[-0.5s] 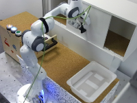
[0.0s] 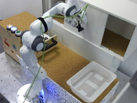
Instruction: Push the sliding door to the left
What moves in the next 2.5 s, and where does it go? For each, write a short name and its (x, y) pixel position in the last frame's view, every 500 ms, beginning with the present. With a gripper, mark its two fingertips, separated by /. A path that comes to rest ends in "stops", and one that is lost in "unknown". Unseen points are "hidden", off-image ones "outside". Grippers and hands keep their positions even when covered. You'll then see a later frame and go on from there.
white sliding door: (84, 21) (82, 20) (80, 18) (77, 17) (75, 16) (74, 16)
gripper: (81, 23)/(79, 22) (78, 22)/(77, 21) (76, 20)/(74, 20) (74, 19)/(72, 19) (72, 18)/(70, 18) (70, 17)/(68, 17)

